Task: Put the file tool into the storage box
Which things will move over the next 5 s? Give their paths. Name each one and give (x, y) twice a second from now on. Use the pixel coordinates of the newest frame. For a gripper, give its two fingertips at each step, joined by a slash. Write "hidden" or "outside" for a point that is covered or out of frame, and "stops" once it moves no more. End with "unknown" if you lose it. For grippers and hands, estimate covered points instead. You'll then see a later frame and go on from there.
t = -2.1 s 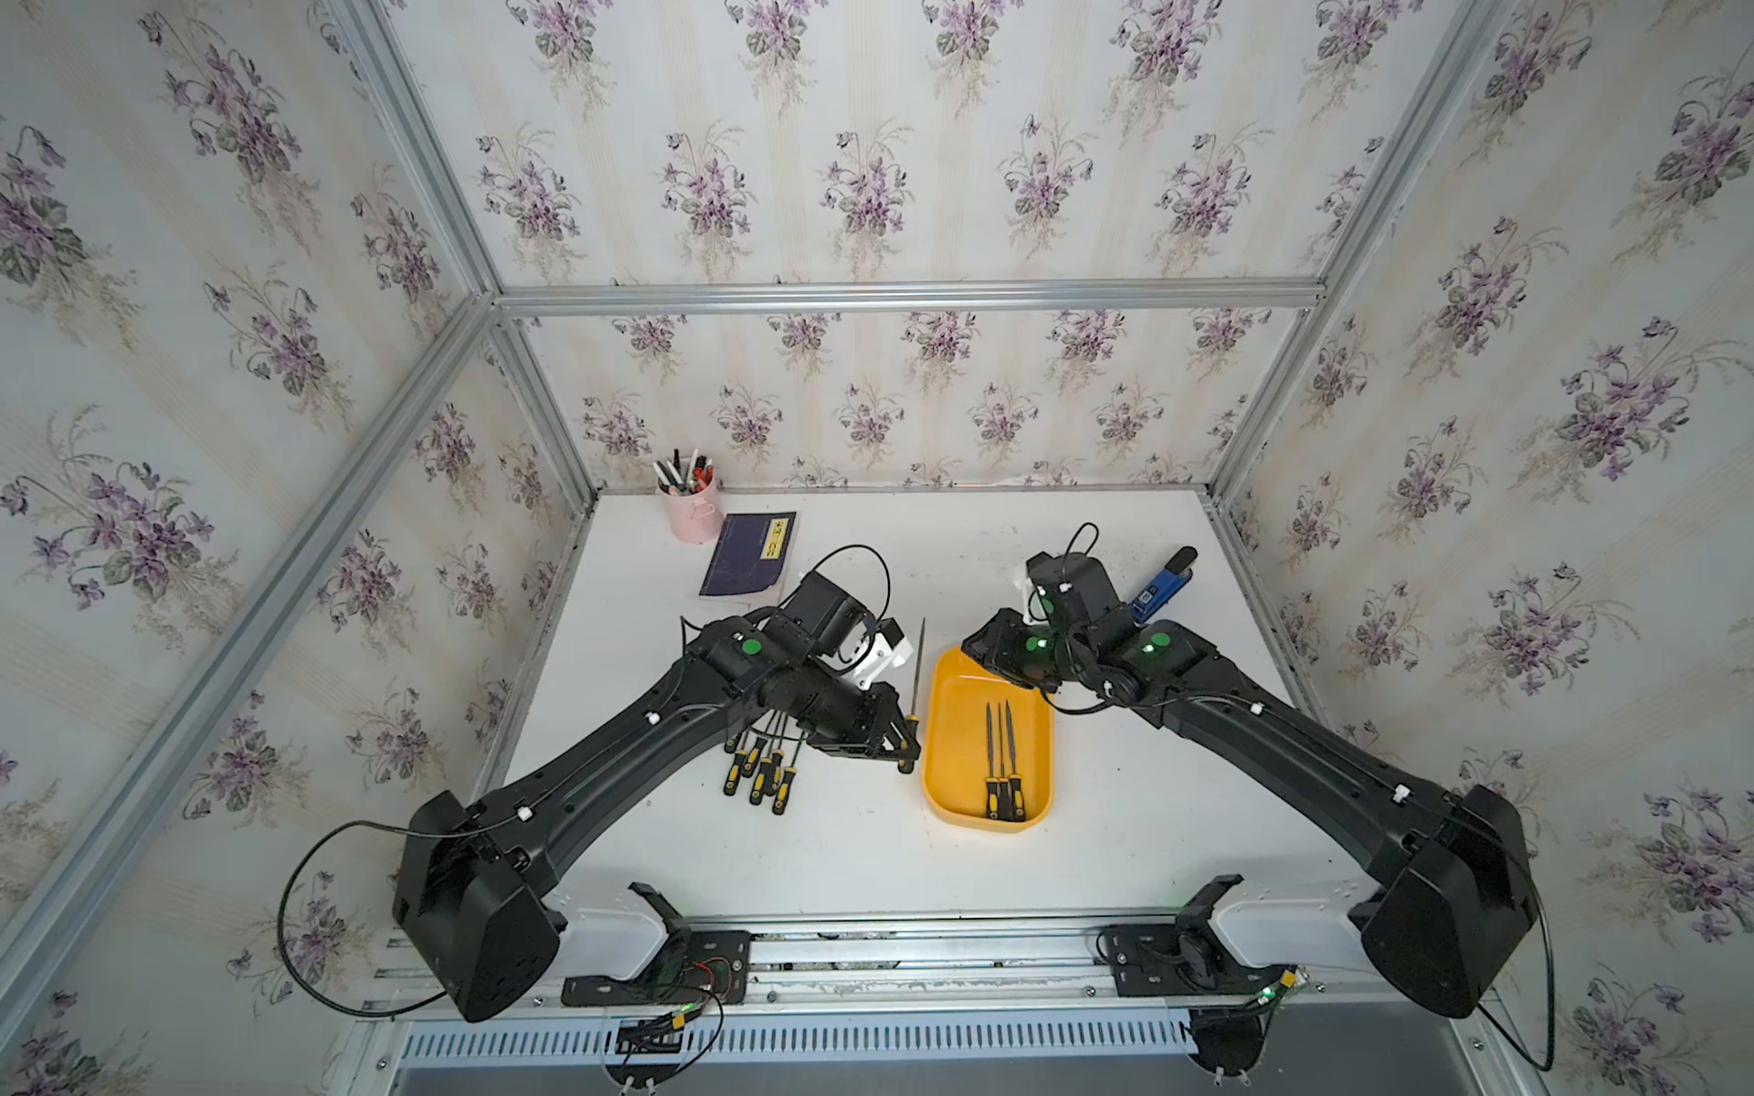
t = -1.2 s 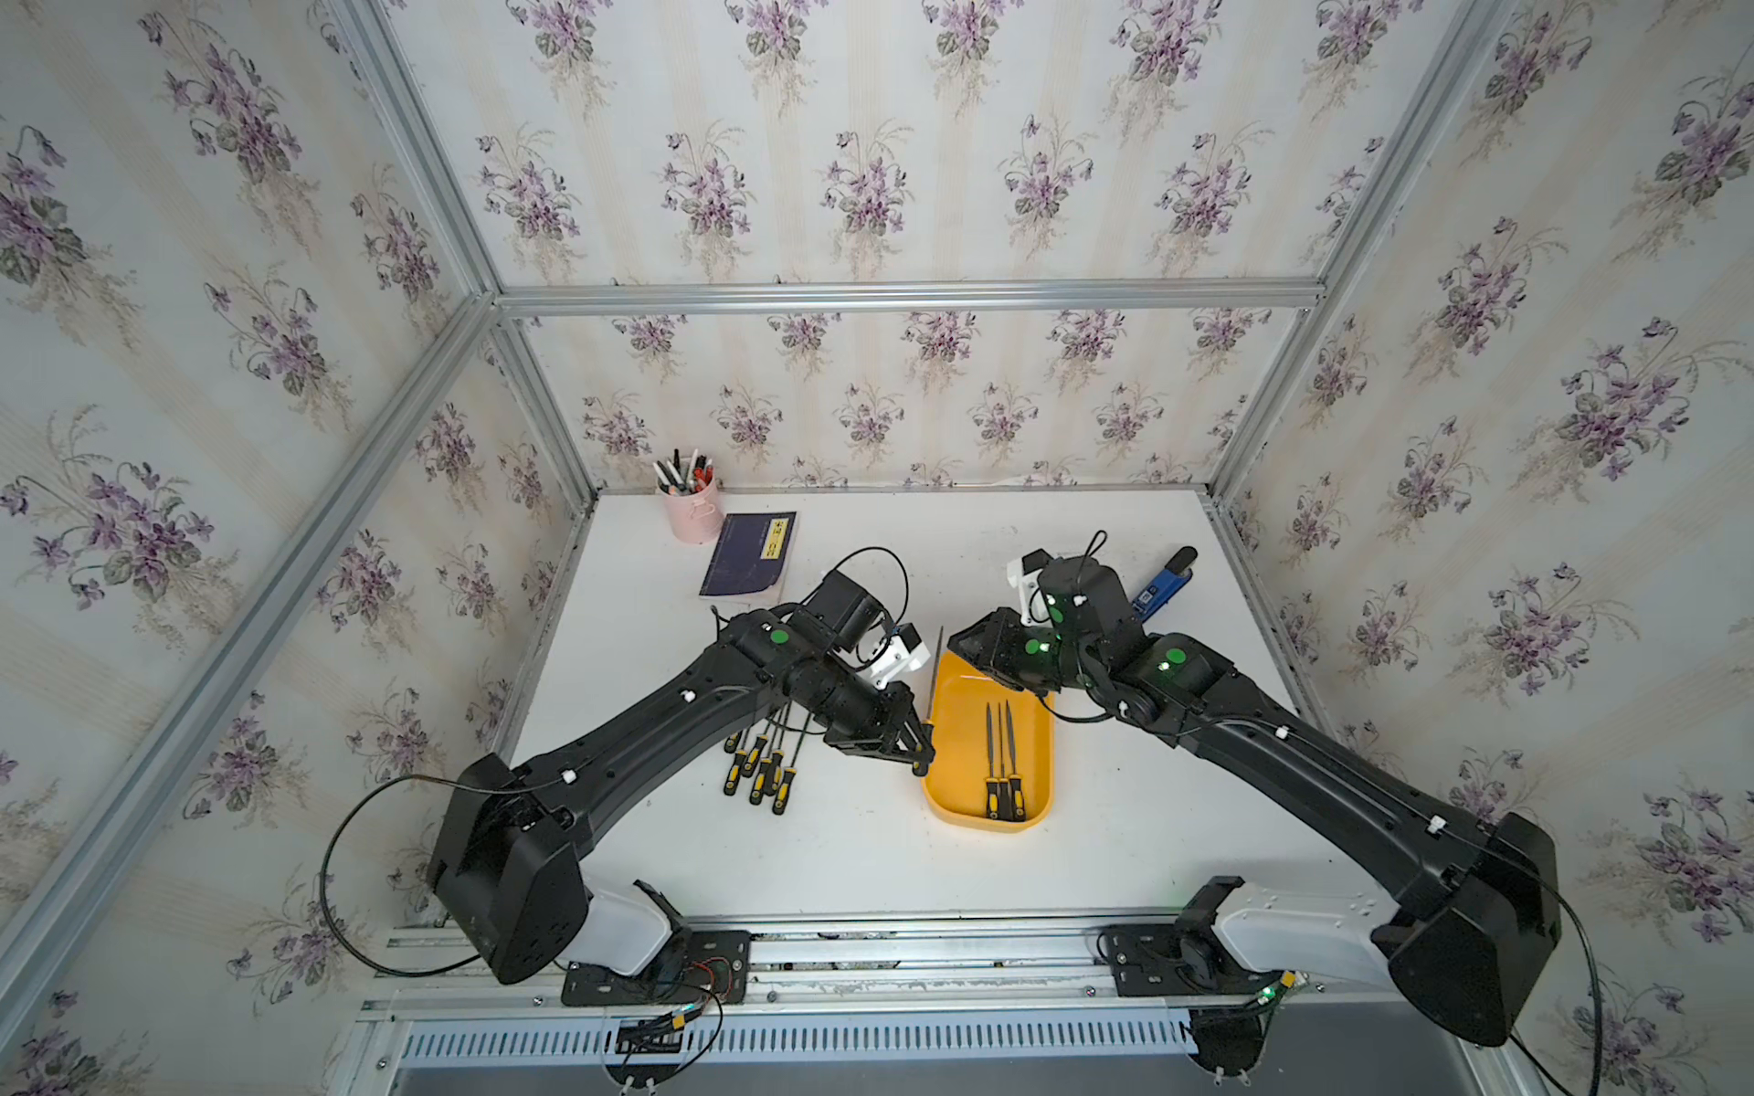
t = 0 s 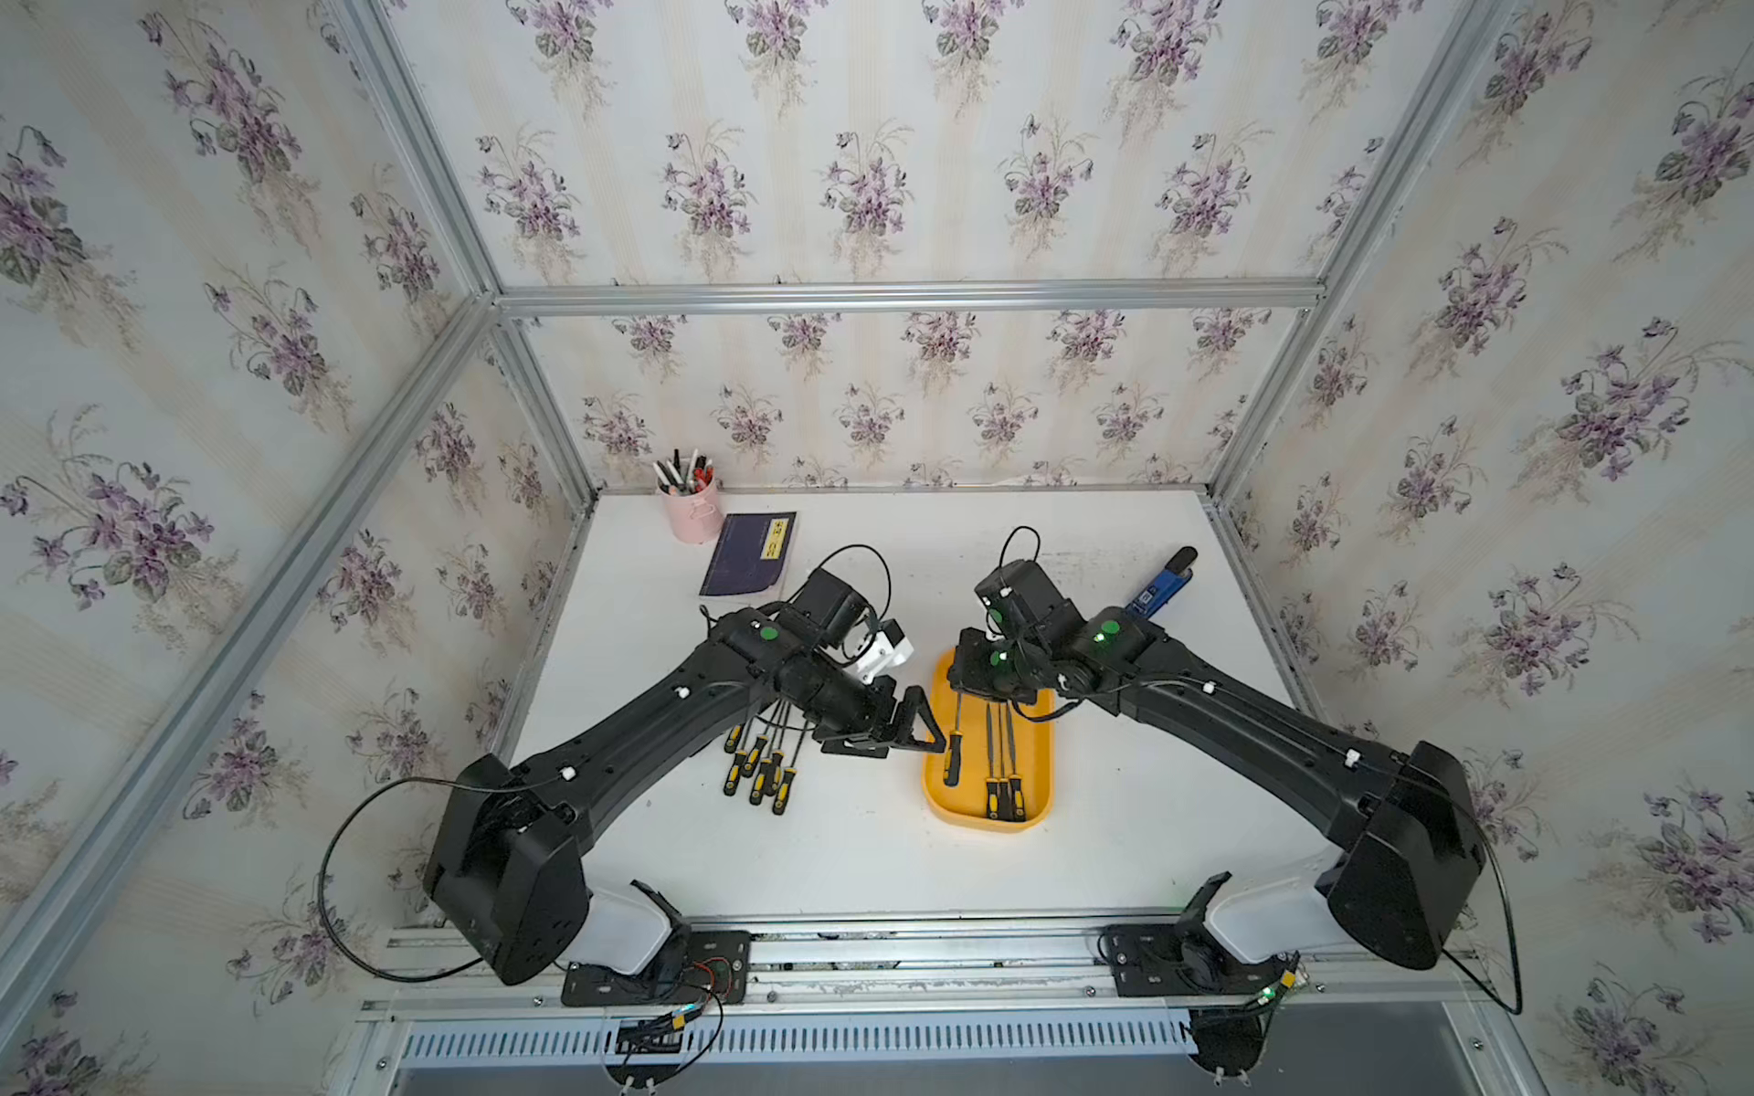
file with black-yellow handle: (956, 723) (980, 748) (979, 755) stops
robot's left gripper: (887, 749)/(941, 744) (857, 739)/(913, 729) (849, 741)/(906, 731) (843, 749)/(899, 737) (839, 751)/(895, 739) (829, 747)/(886, 735) (772, 774)/(823, 773) (765, 798)/(808, 803) (770, 793)/(806, 797) (785, 797)/(805, 801) (791, 801)/(801, 803)
robot's right gripper: (952, 676)/(955, 676) (978, 717)/(980, 717) (974, 726)/(976, 726) (973, 736)/(975, 737) (966, 733)/(981, 735) (972, 697)/(987, 699) (982, 694)/(998, 697) stops

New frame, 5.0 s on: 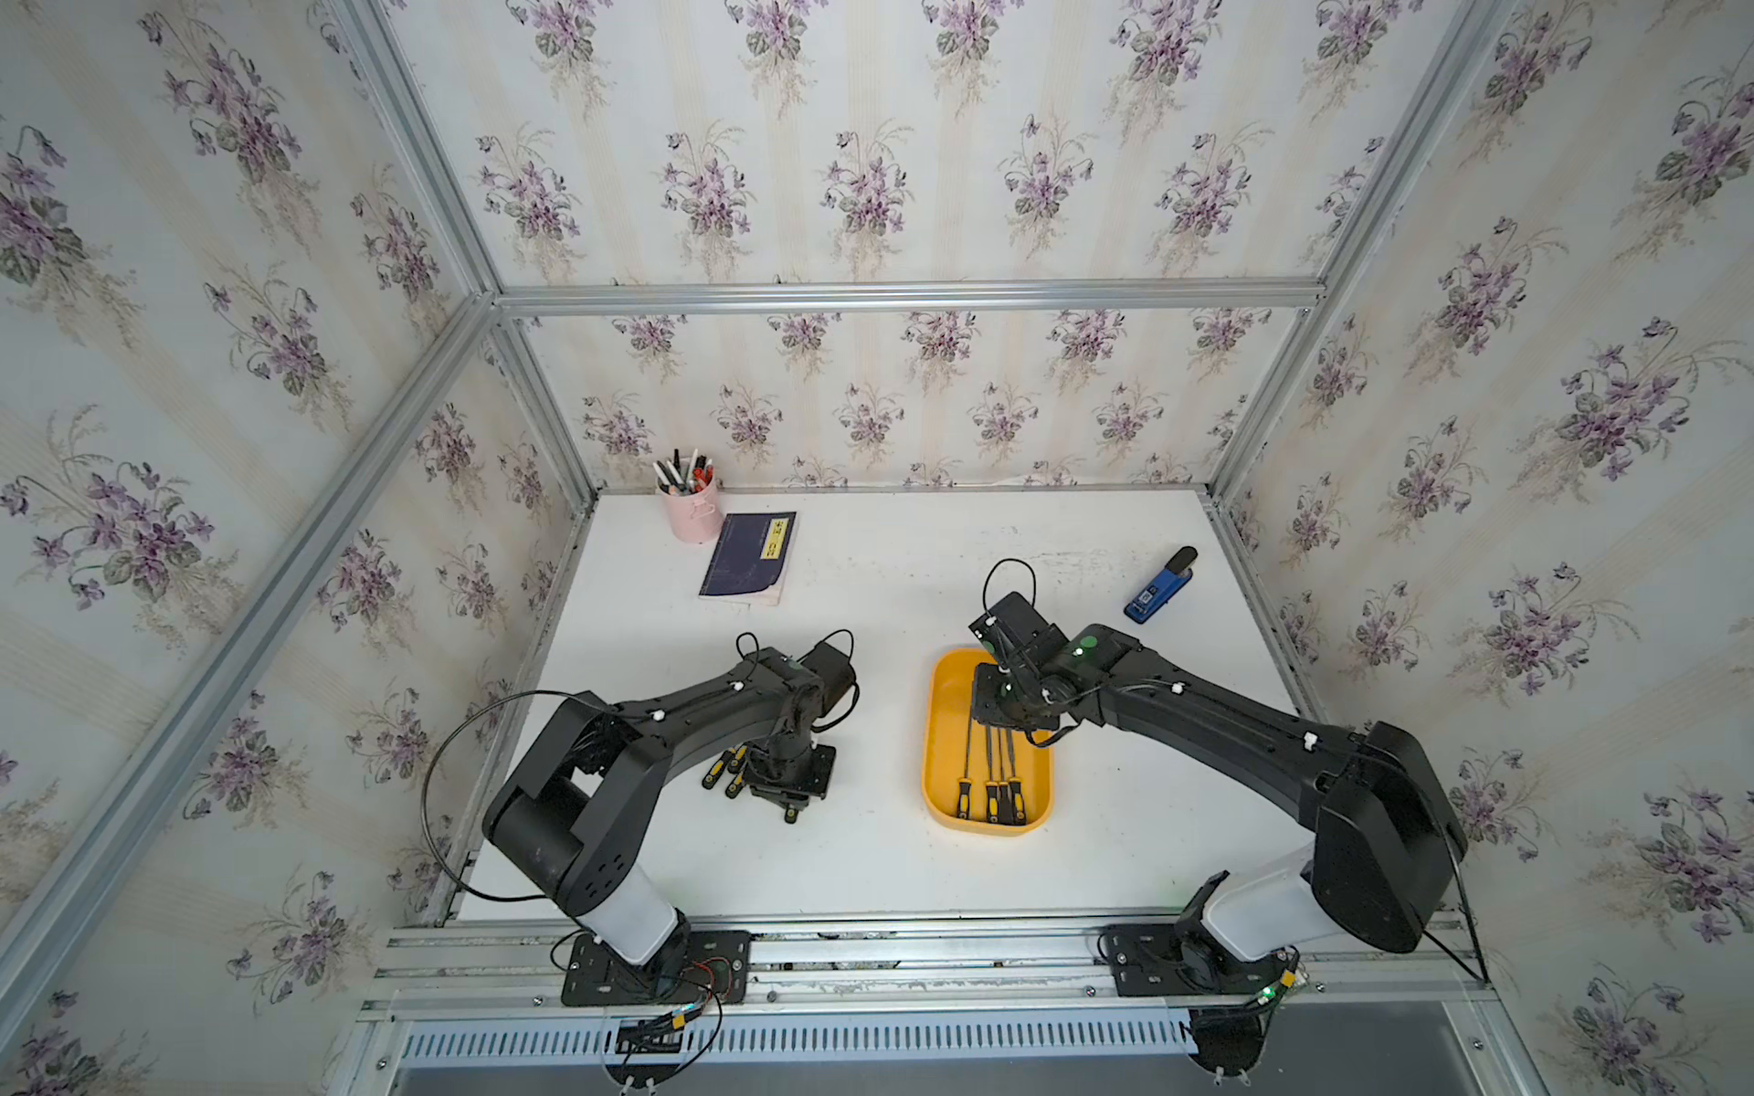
file with black-yellow handle: (806, 767) (866, 696) (921, 701) (921, 704) (943, 723) (965, 743) (987, 762) stops
robot's left gripper: (790, 804)/(800, 805) (857, 742)/(868, 743) (911, 744)/(919, 744) (911, 749)/(920, 749) (881, 739)/(941, 739) (859, 735)/(918, 730) (847, 745)/(907, 740) (843, 748)/(903, 743) (840, 750)/(899, 745) (839, 752)/(898, 747) (816, 745)/(878, 737)
robot's right gripper: (982, 707)/(995, 709) (980, 659)/(998, 666) (930, 633)/(947, 642) (929, 644)/(929, 644) (942, 650)/(944, 650) (988, 697)/(991, 697) (978, 705)/(981, 705) (978, 718)/(981, 718) (977, 724)/(980, 725) (974, 722)/(985, 724) (976, 680)/(990, 682)

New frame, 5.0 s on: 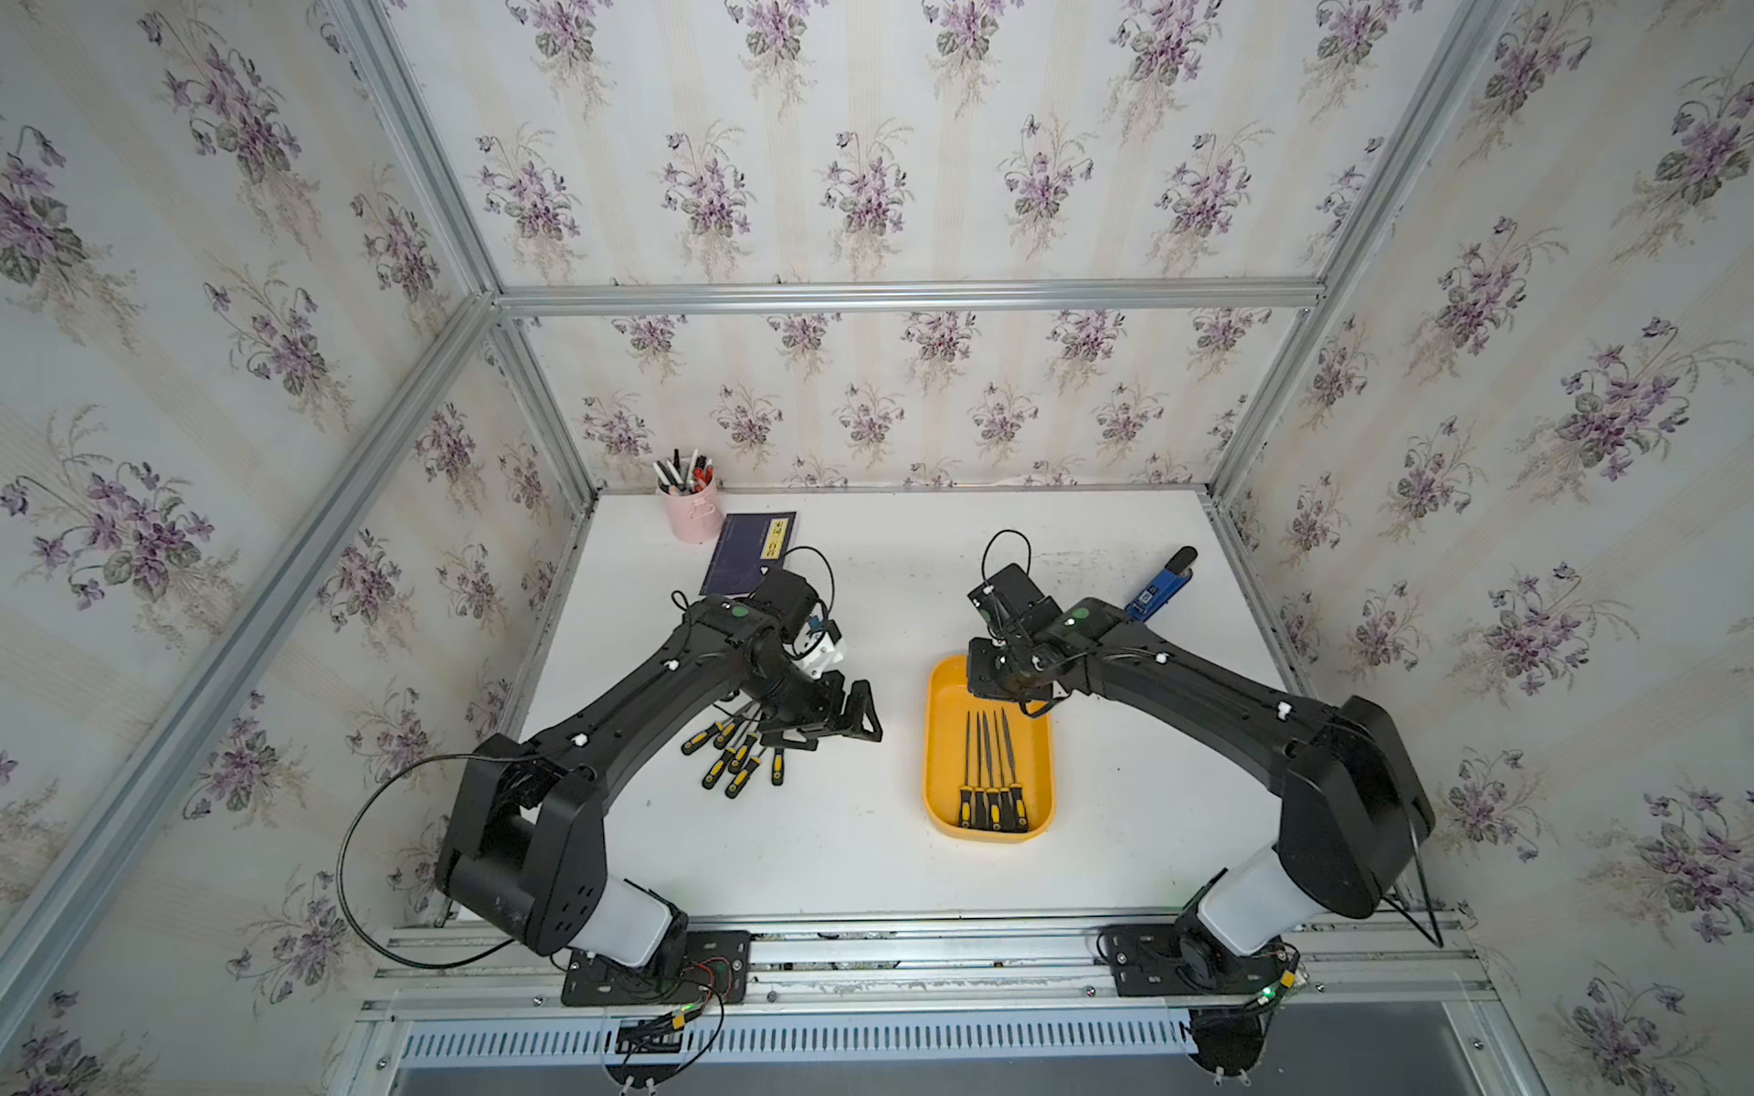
file with black-yellow handle: (781, 732) (781, 732) (785, 731) (791, 729) (811, 725) (855, 699) (899, 704) (900, 714) (902, 721) (910, 723) (936, 738)
robot's left gripper: (816, 745)/(878, 737) (756, 756)/(807, 750) (763, 762)/(802, 759) (783, 758)/(801, 758) (804, 753)/(814, 753) (852, 726)/(860, 727) (891, 737)/(899, 738) (888, 744)/(896, 745) (892, 750)/(900, 751) (893, 752)/(902, 753) (874, 724)/(930, 725)
robot's right gripper: (976, 680)/(990, 682) (985, 676)/(998, 679) (983, 685)/(996, 687) (985, 695)/(998, 698) (985, 701)/(998, 703) (972, 679)/(987, 685) (917, 652)/(932, 660) (909, 656)/(923, 663) (916, 662)/(929, 669) (908, 664)/(908, 664) (946, 675)/(949, 676)

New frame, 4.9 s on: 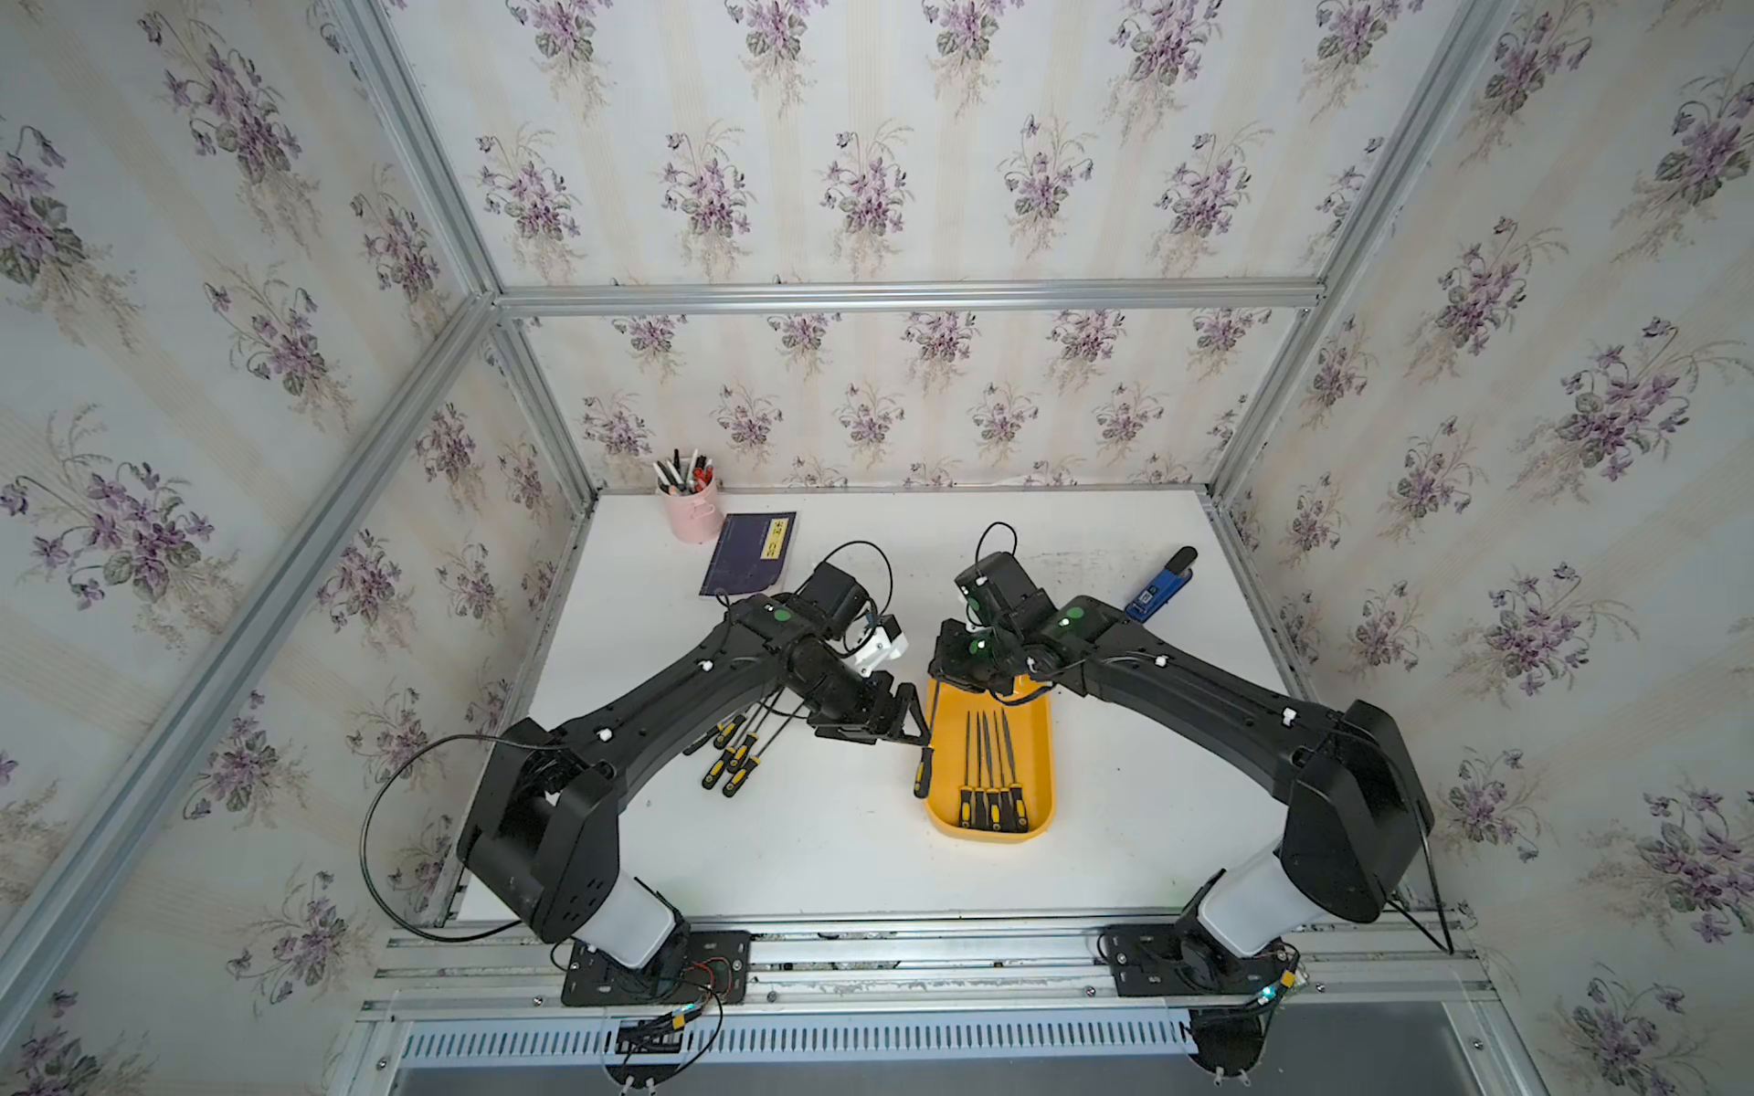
file with black-yellow handle: (932, 734) (955, 752) (961, 762) (958, 766) stops
robot's left gripper: (877, 737)/(928, 739) (850, 727)/(907, 723) (840, 735)/(896, 730) (835, 738)/(892, 732) (830, 739)/(885, 731) (824, 740)/(880, 731) (814, 739)/(871, 730) (746, 761)/(804, 761) (722, 777)/(773, 783) (741, 782)/(771, 787) (757, 785)/(771, 788)
robot's right gripper: (932, 669)/(934, 670) (961, 698)/(964, 698) (953, 708)/(955, 708) (948, 718)/(951, 718) (950, 727)/(952, 727) (944, 719)/(956, 721) (951, 692)/(965, 694) (967, 686)/(980, 688) (969, 698)/(981, 700) stops

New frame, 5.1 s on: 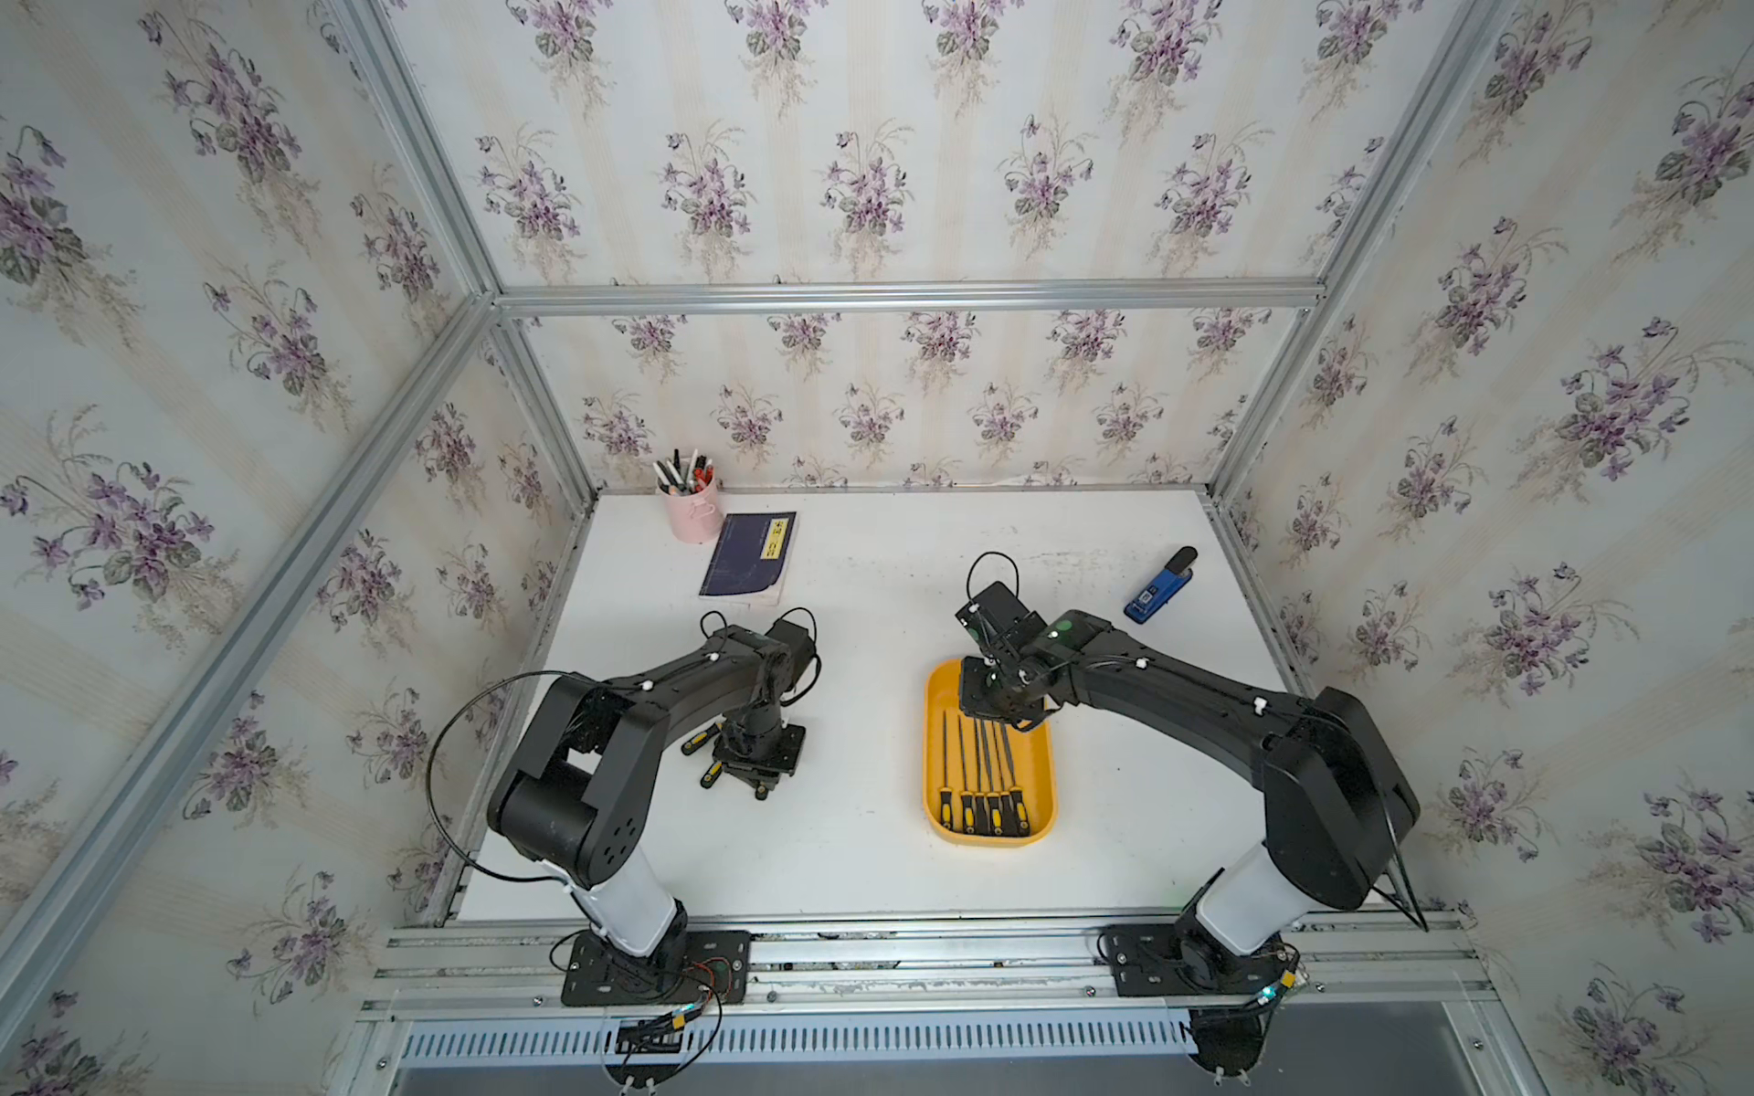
file with black-yellow handle: (773, 745) (821, 695) (889, 688) (898, 689) (937, 712) (1001, 749) (1016, 766) stops
robot's left gripper: (759, 785)/(771, 787) (804, 739)/(815, 741) (877, 731)/(887, 732) (882, 735)/(892, 737) (864, 726)/(923, 731) (853, 730)/(914, 731) (841, 732)/(904, 730) (834, 729)/(896, 725) (831, 728)/(893, 724) (823, 726)/(885, 721) (743, 736)/(810, 721)
robot's right gripper: (970, 705)/(981, 707) (959, 664)/(977, 670) (911, 633)/(926, 642) (907, 636)/(907, 636) (940, 638)/(942, 639) (1009, 697)/(1011, 698) (1013, 717)/(1016, 717) (1014, 723)/(1017, 724) (1013, 728)/(1017, 728) (1005, 713)/(1020, 714) (996, 660)/(1017, 663)

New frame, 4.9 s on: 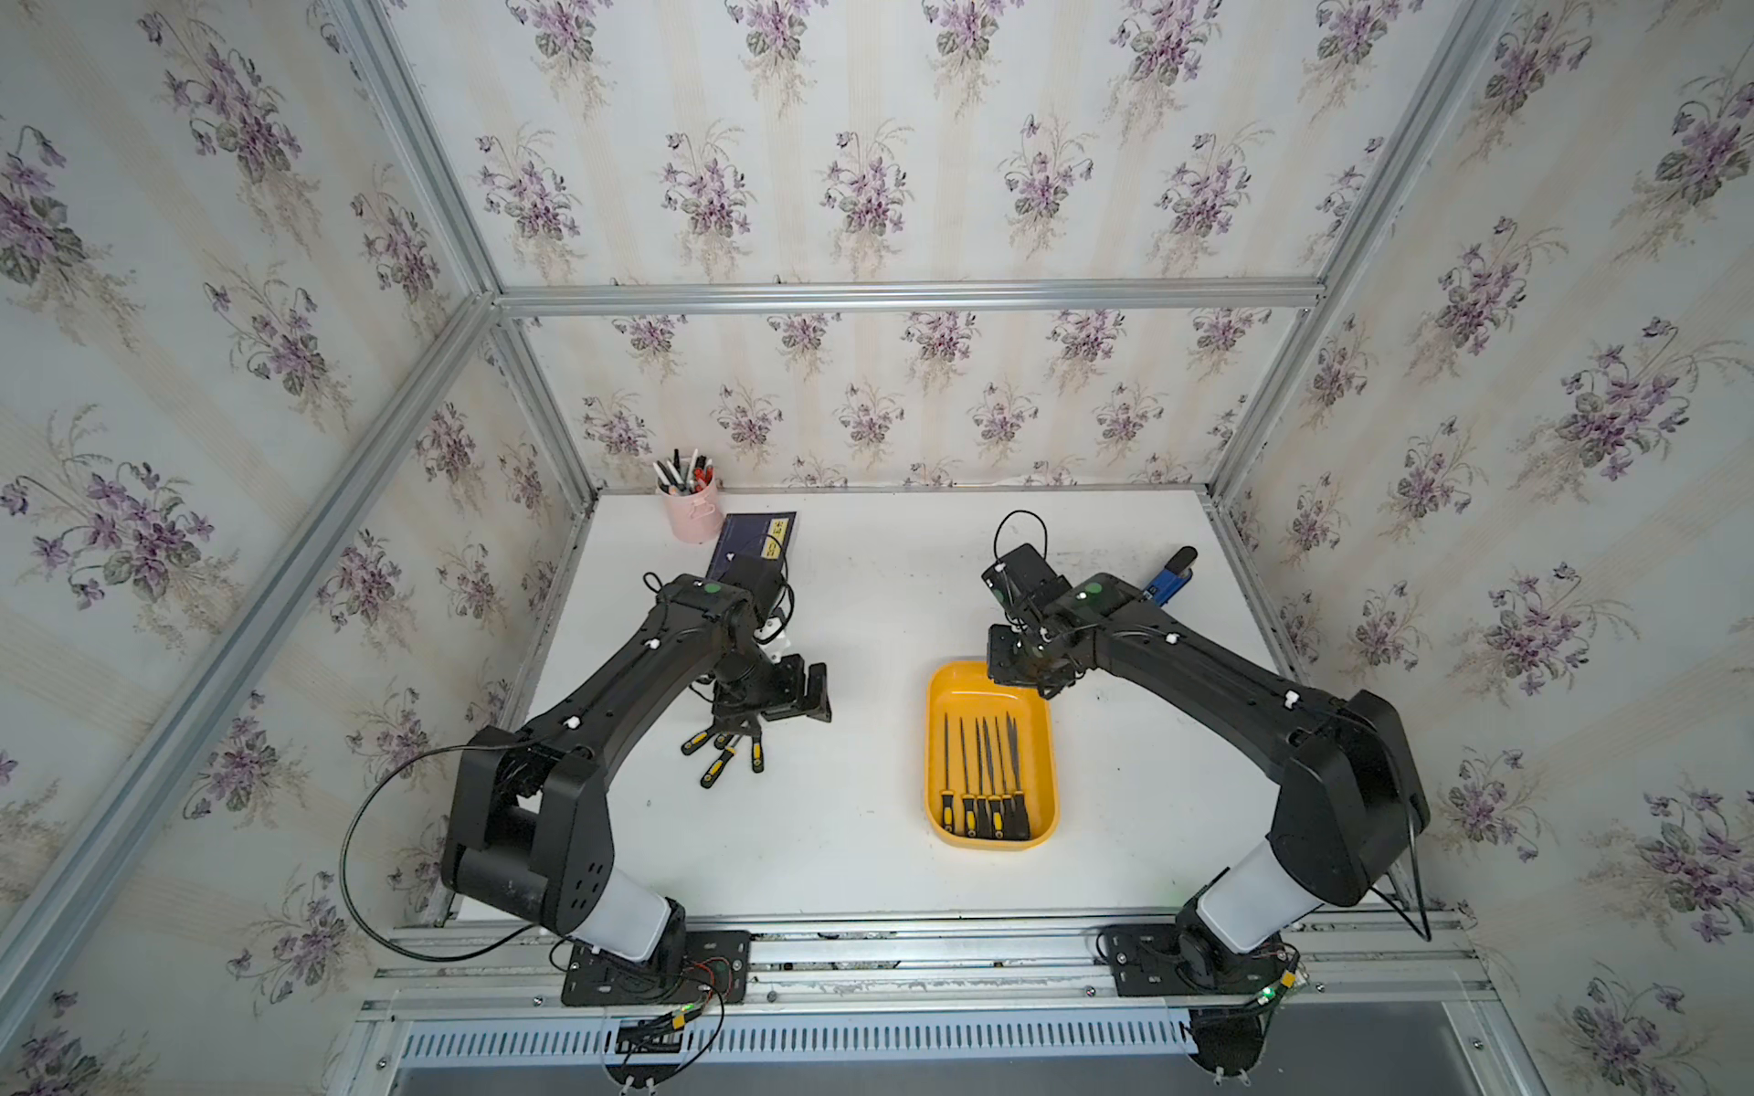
file with black-yellow handle: (757, 718) (757, 718) (757, 718) (763, 718) (798, 706) (852, 680) (883, 685) (893, 692) stops
robot's left gripper: (761, 731)/(828, 718) (748, 745)/(789, 736) (751, 754)/(778, 749) (760, 753)/(766, 752) (794, 737)/(803, 737) (841, 716)/(849, 716) (886, 729)/(893, 729) stops
robot's right gripper: (998, 670)/(1020, 673) (982, 664)/(1002, 666) (980, 674)/(1000, 676) (982, 685)/(1000, 687) (973, 669)/(991, 671) (944, 657)/(964, 663) (911, 620)/(928, 628) (908, 625)/(923, 632) (905, 630)/(920, 636) (893, 659)/(908, 665) (889, 659)/(891, 661)

